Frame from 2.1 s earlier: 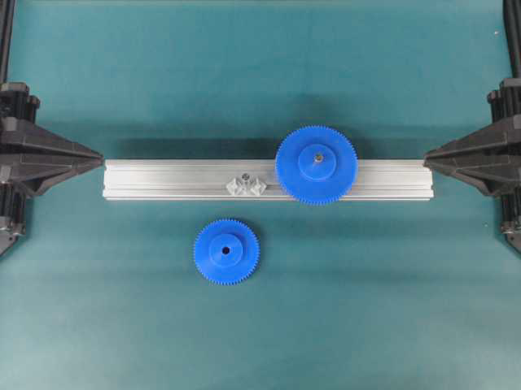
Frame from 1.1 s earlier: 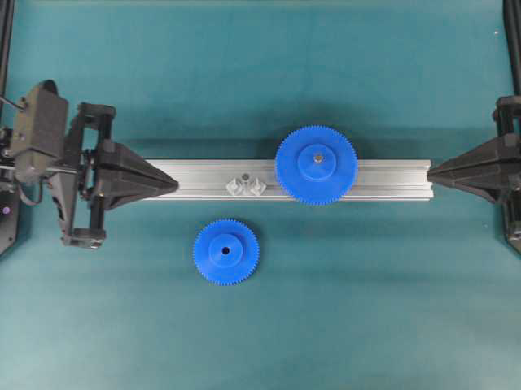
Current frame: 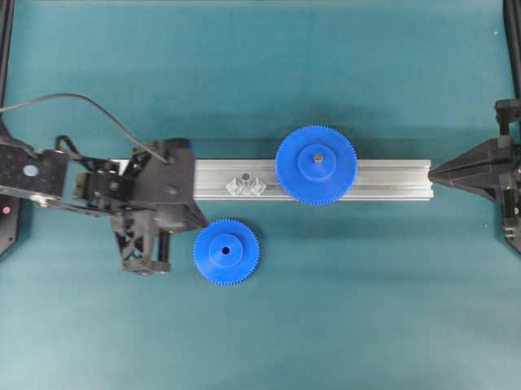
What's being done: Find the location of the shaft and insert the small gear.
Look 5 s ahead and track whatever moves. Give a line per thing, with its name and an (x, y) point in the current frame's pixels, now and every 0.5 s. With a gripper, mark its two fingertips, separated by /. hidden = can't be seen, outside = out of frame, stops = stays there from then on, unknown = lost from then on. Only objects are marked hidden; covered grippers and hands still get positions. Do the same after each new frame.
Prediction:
left gripper: (208, 221)/(208, 226) (216, 228)/(214, 240) (221, 230)/(219, 253) (225, 229)/(222, 262) (226, 228)/(223, 267) (227, 229)/(224, 270) (228, 230)/(226, 272) (228, 230)/(226, 271) (227, 230)/(226, 270) (227, 231)/(226, 269) (228, 235)/(226, 267)

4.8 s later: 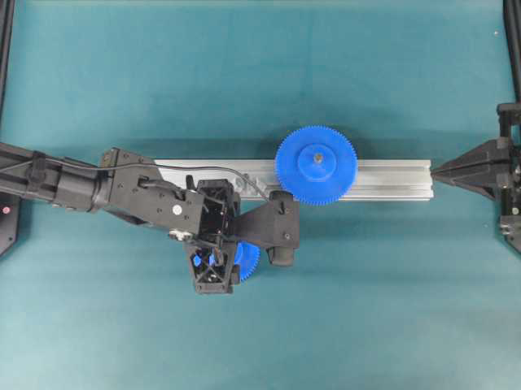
small blue gear: (226, 252) (227, 251) (227, 251) (228, 246) (229, 240) (231, 230) (236, 211) (239, 199) (249, 181) (250, 173) (250, 175)
left gripper: (227, 233)/(225, 267) (228, 236)/(226, 266) (228, 236)/(226, 266) (229, 230)/(227, 261) (230, 224)/(229, 256) (232, 214)/(230, 246) (237, 195)/(235, 227) (240, 183)/(238, 215) (250, 165)/(248, 198) (251, 156)/(249, 189) (251, 158)/(249, 191)

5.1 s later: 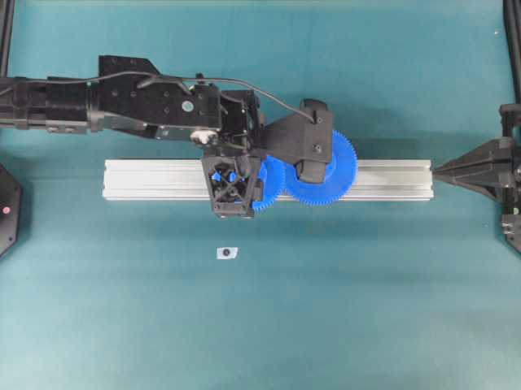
left gripper: (251, 159)/(249, 192) (249, 159)/(248, 191) (247, 159)/(247, 190) (246, 158)/(246, 189) (246, 157)/(246, 188) (246, 156)/(246, 190) (245, 155)/(246, 192) (246, 153)/(247, 193) (247, 152)/(249, 193) (245, 151)/(247, 192) (241, 148)/(243, 190)

